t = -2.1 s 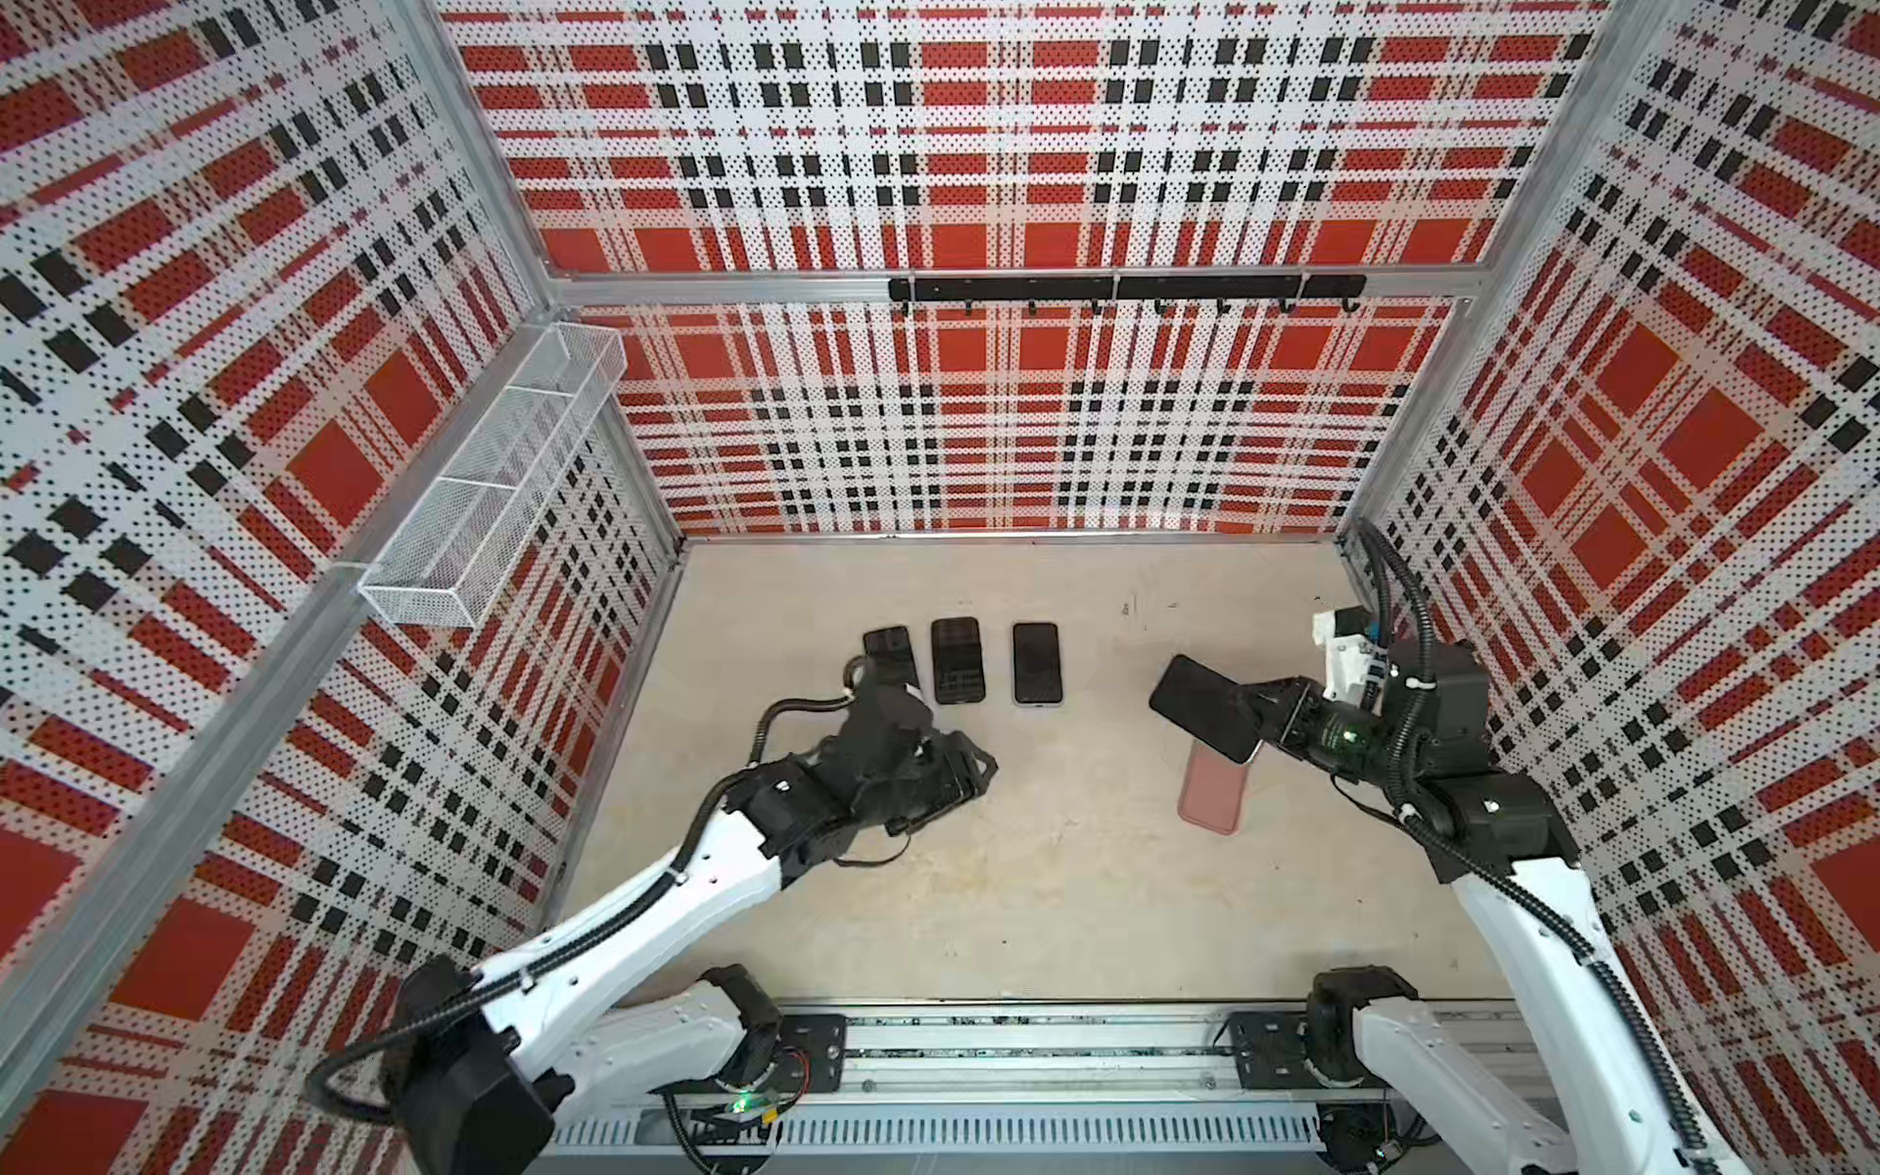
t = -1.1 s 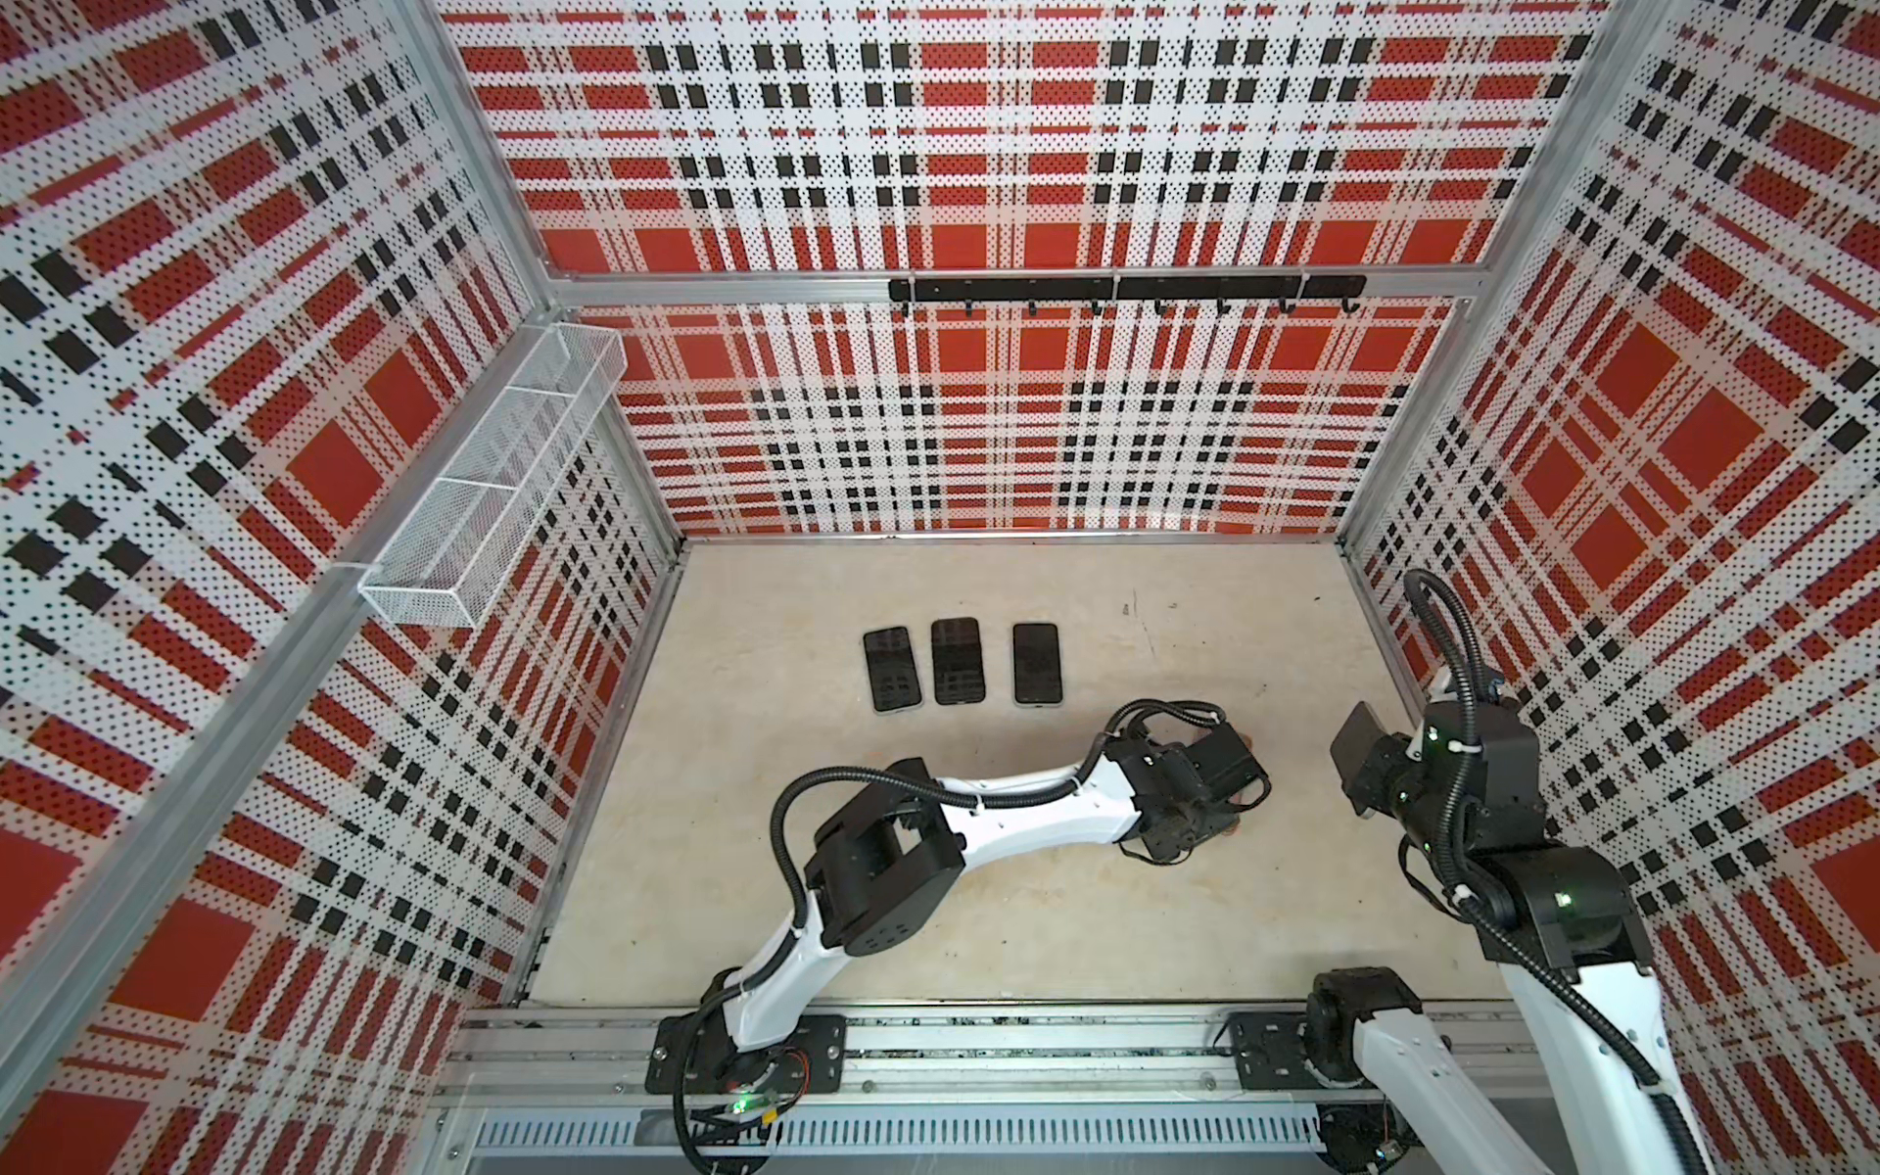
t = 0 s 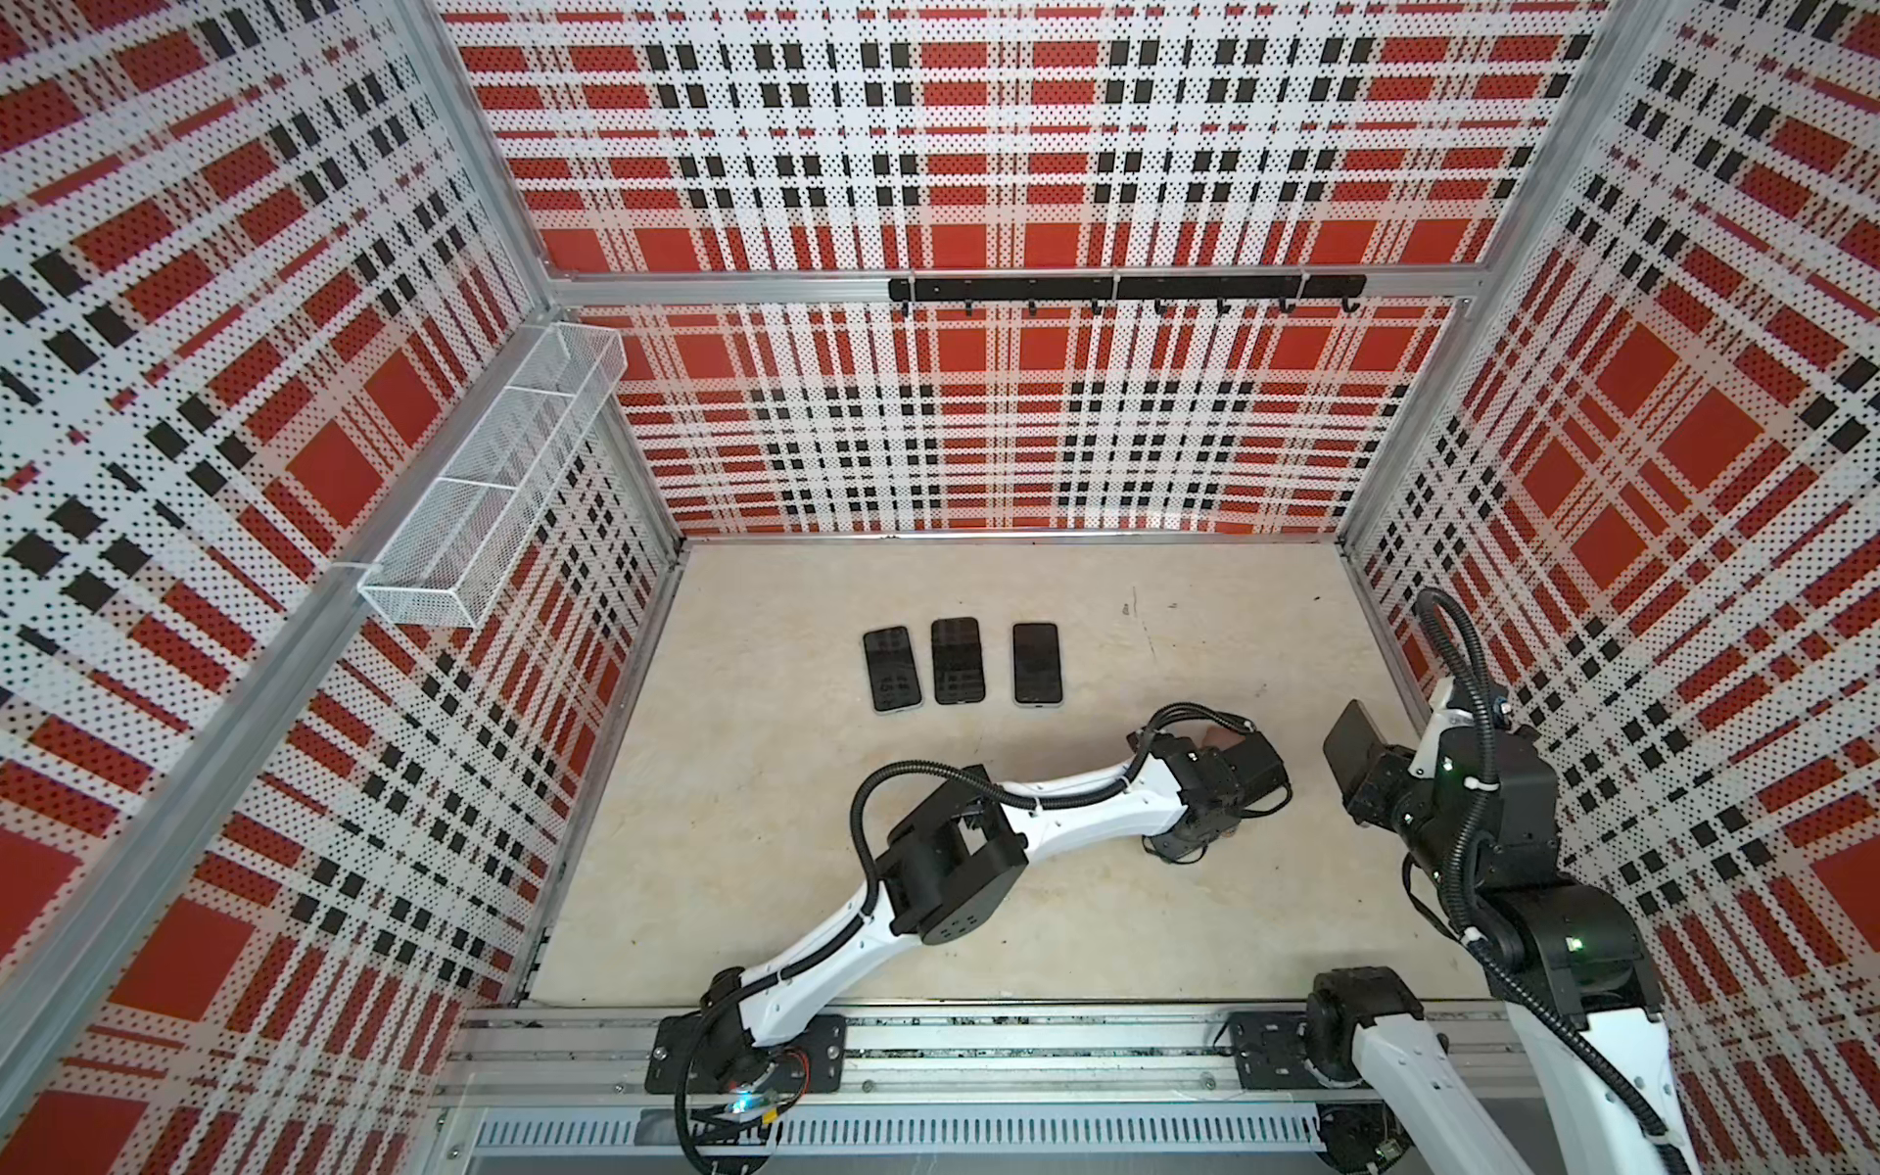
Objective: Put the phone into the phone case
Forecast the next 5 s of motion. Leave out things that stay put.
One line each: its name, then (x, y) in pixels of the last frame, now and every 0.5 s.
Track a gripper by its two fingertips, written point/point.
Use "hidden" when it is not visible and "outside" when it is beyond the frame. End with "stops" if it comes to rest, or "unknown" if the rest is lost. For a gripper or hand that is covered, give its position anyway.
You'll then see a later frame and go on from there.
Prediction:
black phone: (1354, 758) (1346, 761) (1348, 771) (1348, 766) (1348, 761) (1337, 765) (1254, 794) (1207, 814) (1161, 815) (1099, 817) (1067, 817)
pink phone case: (1216, 778) (1220, 779) (1225, 781) hidden (1213, 770) hidden (1050, 820) stops
robot's left gripper: (1188, 825)/(1188, 825) (1061, 798)/(1090, 795) (1186, 804)/(1220, 796) (1178, 814)/(1198, 811) (1177, 808)/(1177, 808) (1061, 797)/(1061, 797) (983, 796)/(983, 796) (1000, 794)/(1004, 802) (919, 693)/(985, 732) (864, 765)/(937, 757) (930, 835)/(994, 823)
robot's right gripper: (1373, 747)/(1378, 749) (1367, 749)/(1372, 751) (1370, 761)/(1375, 763) (1371, 756)/(1377, 757) (1371, 753)/(1377, 755) (1365, 751)/(1370, 753) (1271, 777)/(1274, 777) (1229, 796)/(1232, 797) (1194, 782)/(1196, 783) (1105, 794)/(1107, 794) (1072, 792)/(1075, 793)

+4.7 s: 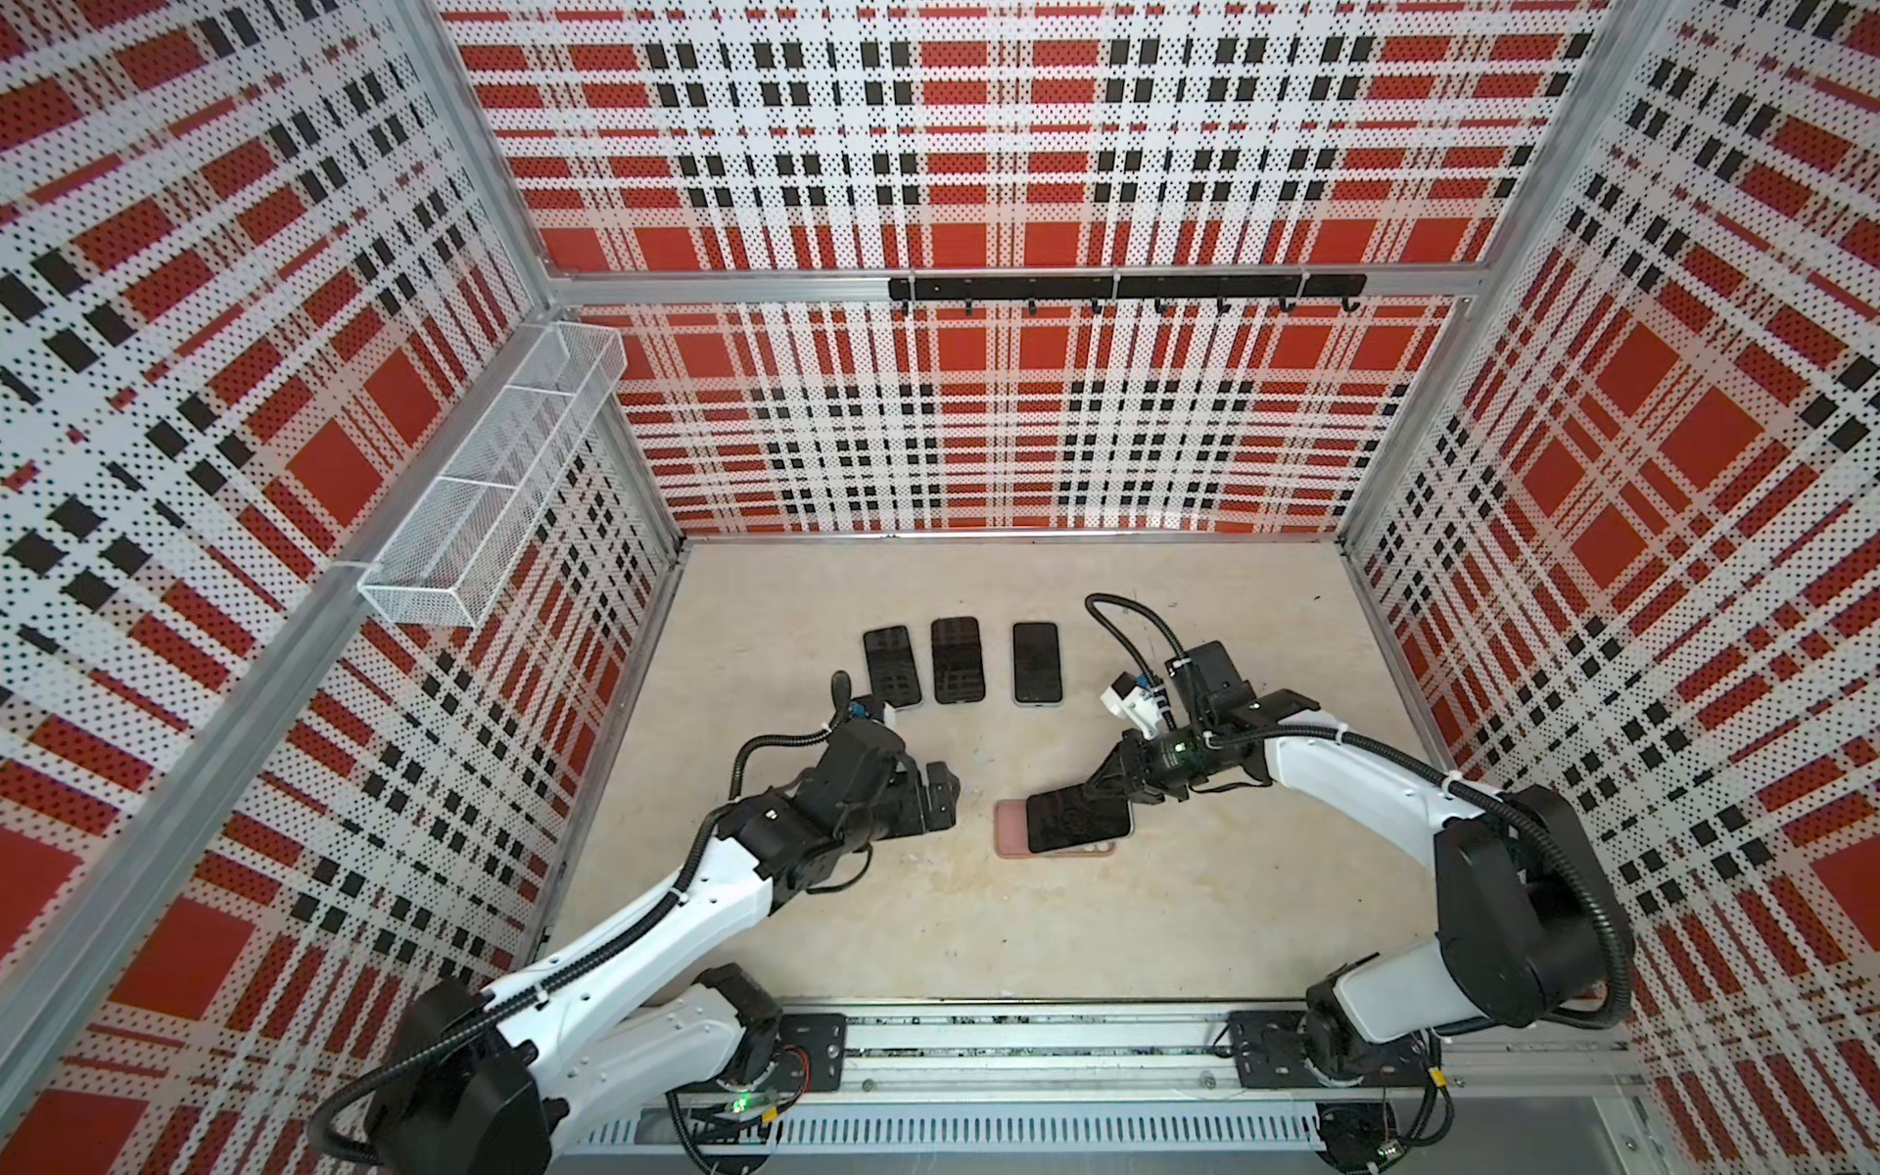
robot's left gripper: (886, 797)/(955, 786) (954, 849)/(1016, 839) (977, 842)/(1035, 828) (979, 845)/(1039, 830) (977, 851)/(1036, 835) (977, 847)/(1034, 831) (990, 849)/(1036, 836) (1003, 845)/(1040, 833) (1003, 842)/(1039, 831) (1003, 842)/(1022, 835) (999, 842)/(1015, 839)
robot's right gripper: (1086, 793)/(1089, 793) (1067, 792)/(1070, 792) (1062, 799)/(1064, 800) (1064, 804)/(1066, 805) (1080, 802)/(1105, 805) (1111, 792)/(1144, 793) (1112, 829)/(1140, 831) (1109, 827)/(1116, 827) (1108, 824)/(1114, 824) (1099, 811)/(1110, 810) (1085, 816)/(1110, 813)

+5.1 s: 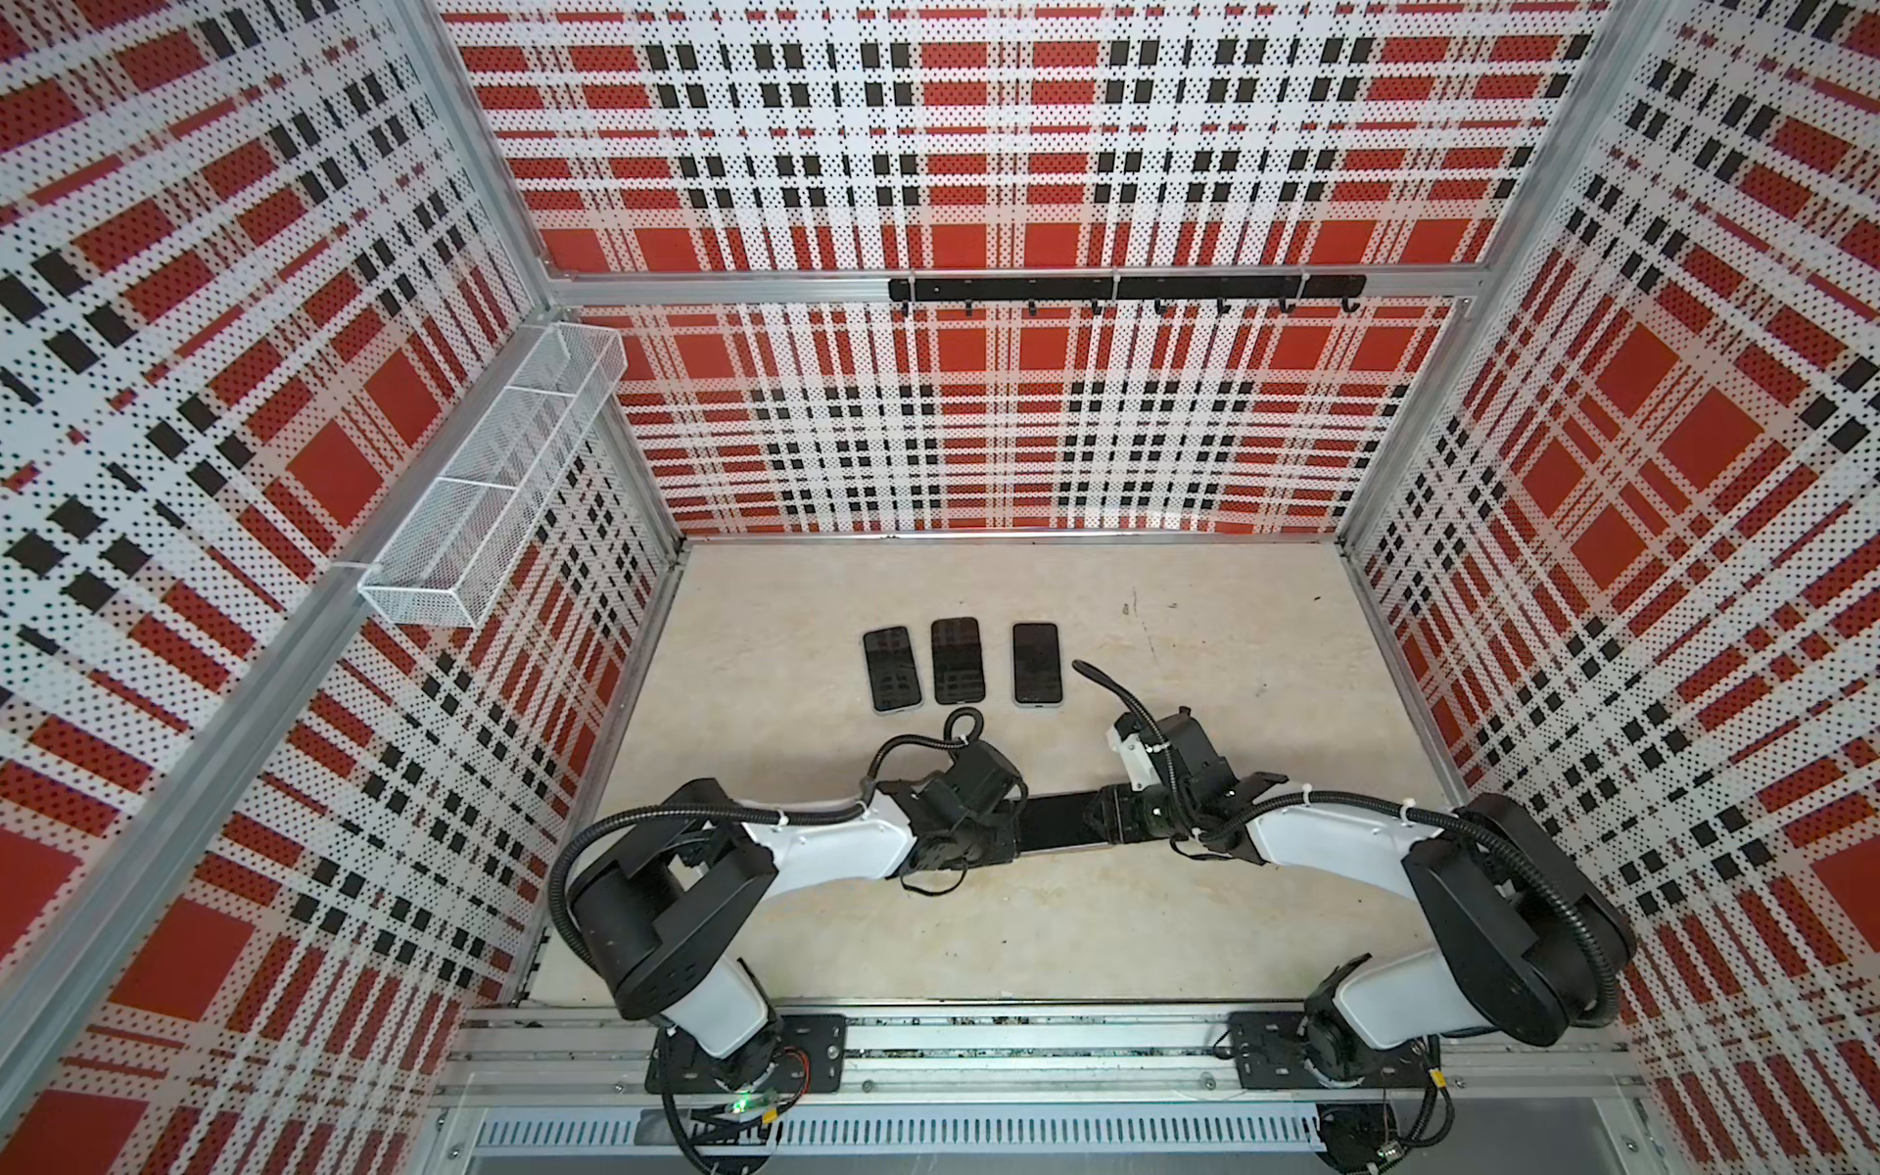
black phone: (1061, 820) (1061, 820) (1061, 820) (1052, 820) (1049, 820) (1043, 820) (1040, 814) (1037, 808) (1034, 802) (1040, 802) (1049, 781)
pink phone case: (1061, 822) (1061, 822) (1061, 822) (1052, 822) (1049, 822) (1043, 822) (1040, 817) (1037, 811) (1034, 805) (1040, 805) (1049, 784)
robot's left gripper: (998, 842)/(1012, 840) (992, 841)/(1006, 840) (979, 808)/(1017, 803) (994, 835)/(1026, 827) (994, 833)/(1024, 822) (943, 837)/(991, 821) (977, 827)/(1021, 813) (982, 825)/(1023, 809) (988, 825)/(1026, 808) (987, 825)/(1026, 808) (954, 801)/(1005, 780)
robot's right gripper: (1085, 818)/(1110, 814) (1084, 829)/(1115, 824) (1095, 819)/(1127, 820) (1076, 827)/(1104, 831) (1072, 823)/(1097, 829) (1072, 823)/(1098, 829) (1068, 821)/(1092, 827) (1065, 810)/(1082, 818) (1065, 798)/(1073, 802) (1073, 802)/(1076, 804) (1086, 781)/(1090, 782)

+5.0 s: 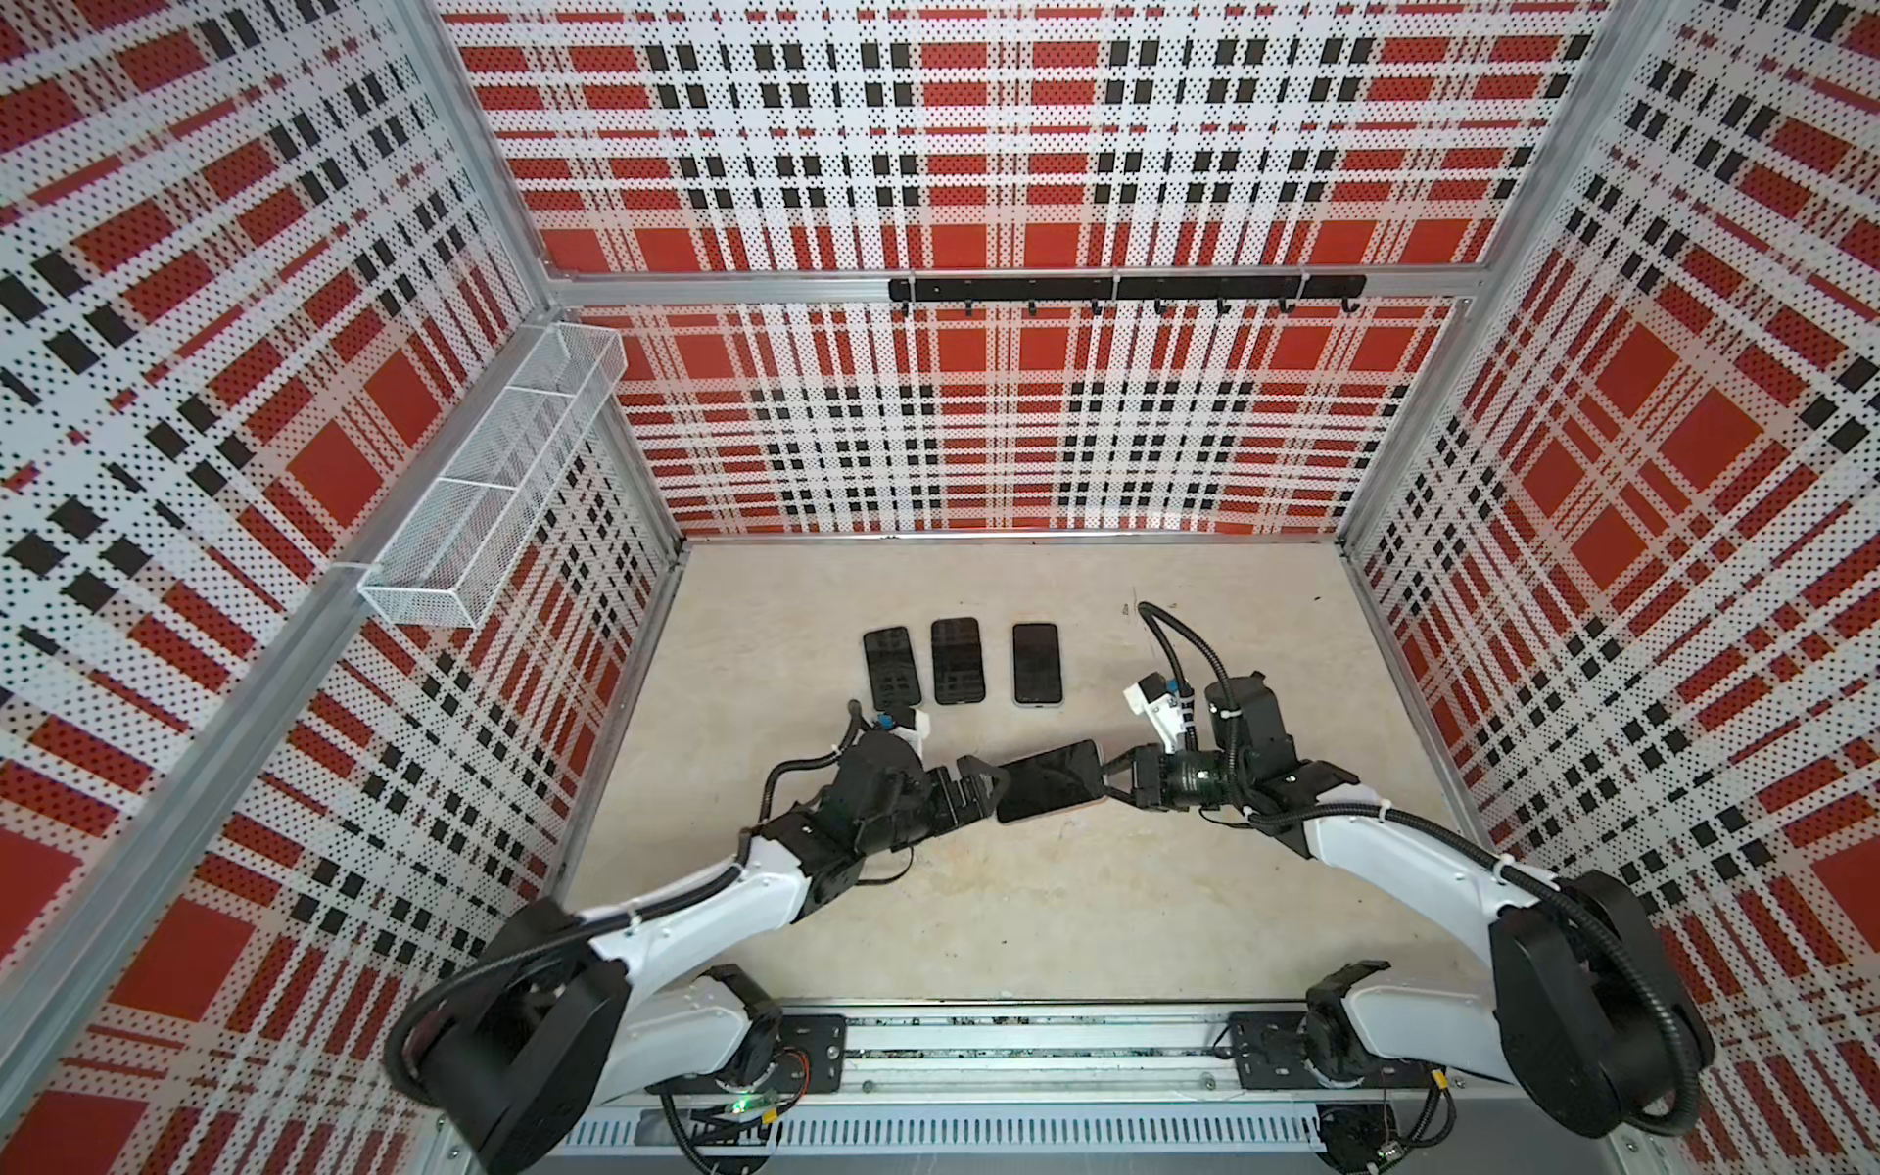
black phone: (1049, 781) (1043, 758) (1043, 756) (1045, 747) (1056, 754) (1057, 752) (1065, 681) (1105, 654) (1126, 645) stops
pink phone case: (1049, 784) (1043, 761) (1043, 758) (1045, 750) (1056, 757) (1057, 755) (1065, 681) (1105, 654) (1126, 645) stops
robot's left gripper: (954, 801)/(1005, 780) (963, 775)/(995, 764) (1005, 779)/(1019, 778) (1025, 772)/(1028, 773) (1033, 781)/(1035, 781) (1032, 778)/(1034, 778) (1040, 723)/(1043, 722) (1099, 680)/(1101, 678) (1120, 683)/(1122, 681) (1121, 680)/(1124, 678) (1065, 686)/(1087, 677)
robot's right gripper: (1086, 781)/(1090, 782) (1093, 760)/(1094, 760) (1091, 757)/(1092, 757) (1092, 739)/(1092, 739) (1083, 717)/(1081, 718) (1083, 703)/(1082, 702) (1122, 681)/(1130, 682) (1170, 660)/(1169, 669) (1163, 634)/(1157, 641) (1155, 624)/(1153, 626) (1139, 595)/(1140, 597)

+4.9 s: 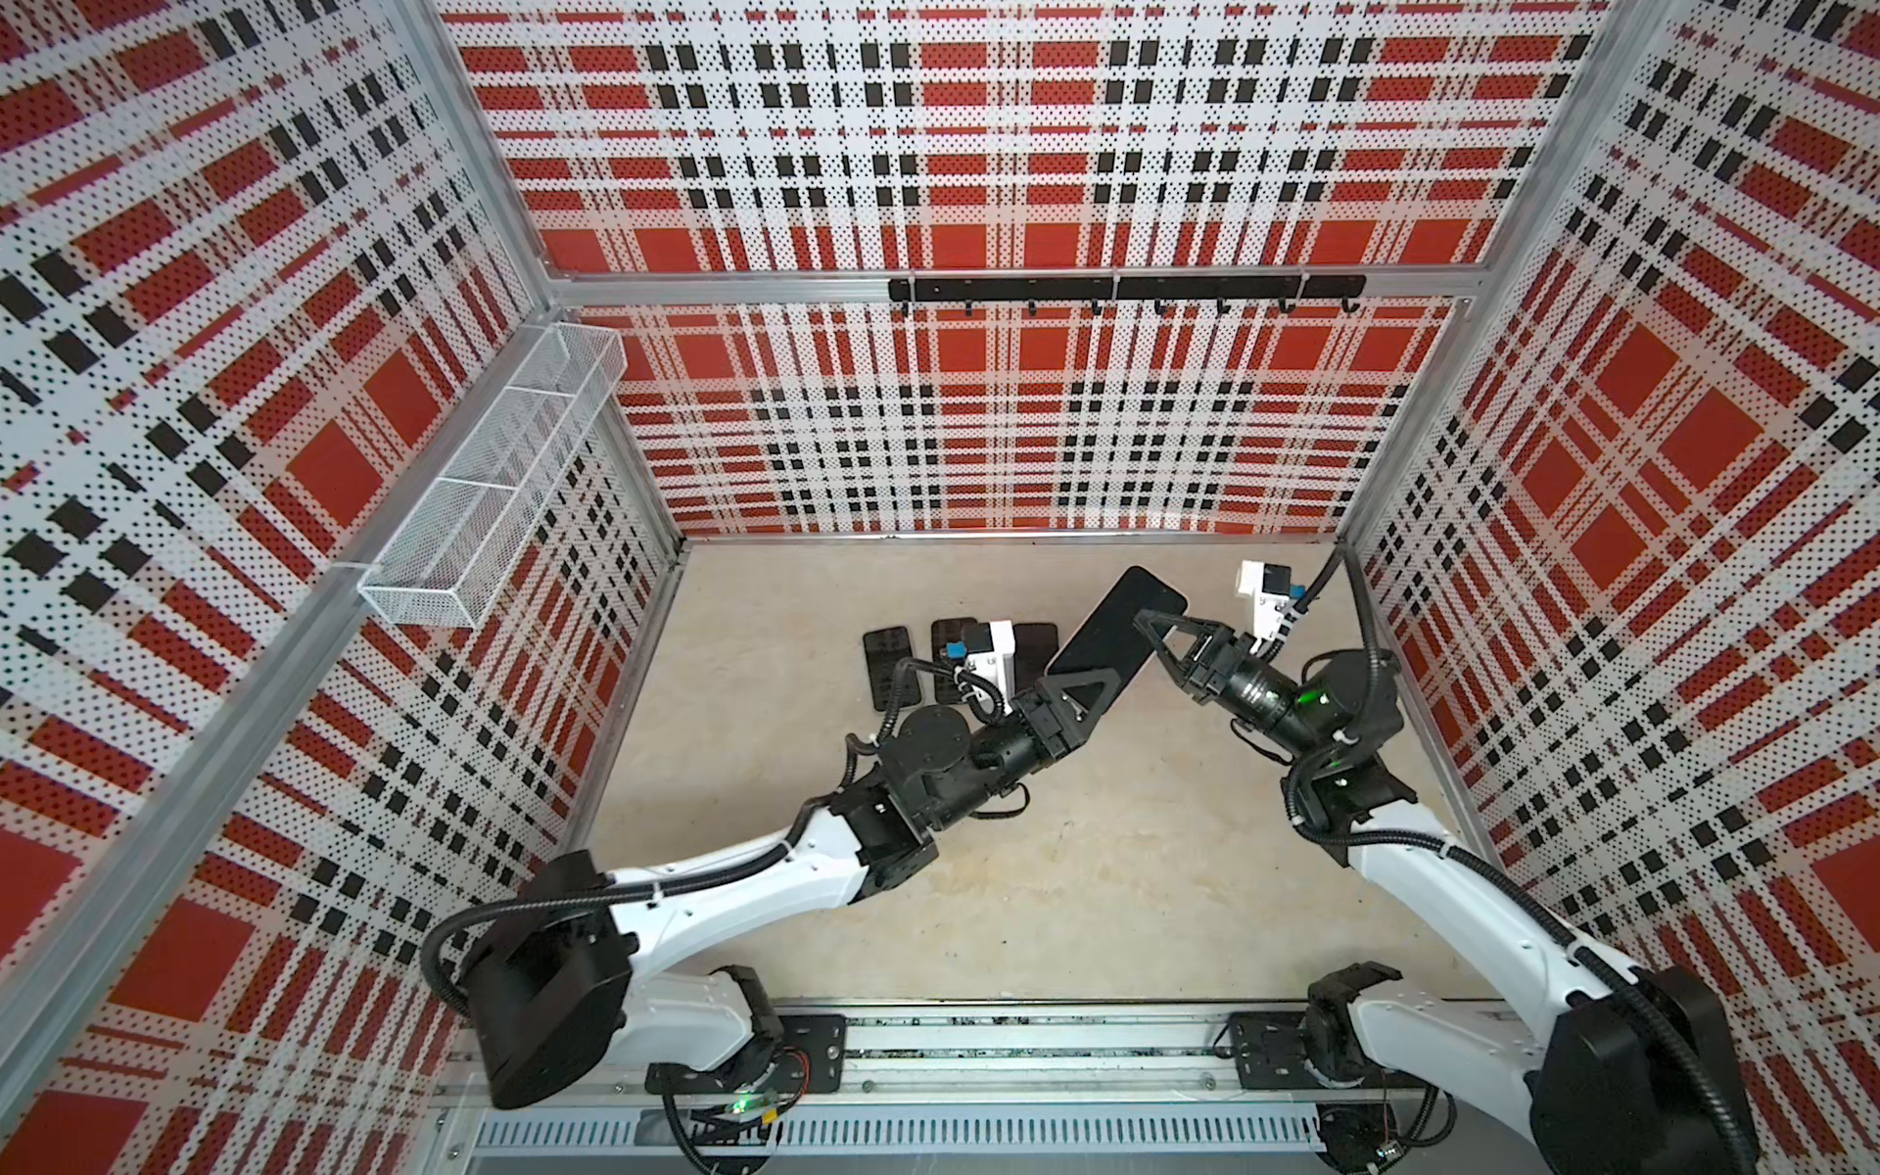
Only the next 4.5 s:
robot's left gripper: (1099, 684)/(1115, 674) (937, 695)/(970, 688) (914, 724)/(951, 715) (913, 725)/(950, 716) (904, 725)/(940, 715) (899, 733)/(935, 723) (892, 734)/(928, 724) (843, 731)/(893, 714) (719, 711)/(799, 682) (687, 764)/(761, 736)
robot's right gripper: (1141, 614)/(1141, 616) (1138, 595)/(1141, 597) (1131, 611)/(1135, 614) (1112, 614)/(1117, 616) (1113, 621)/(1118, 622) (1113, 629)/(1118, 631) (1111, 633)/(1123, 637) (1120, 656)/(1147, 665) (1204, 650)/(1243, 658) (1241, 735)/(1288, 733)

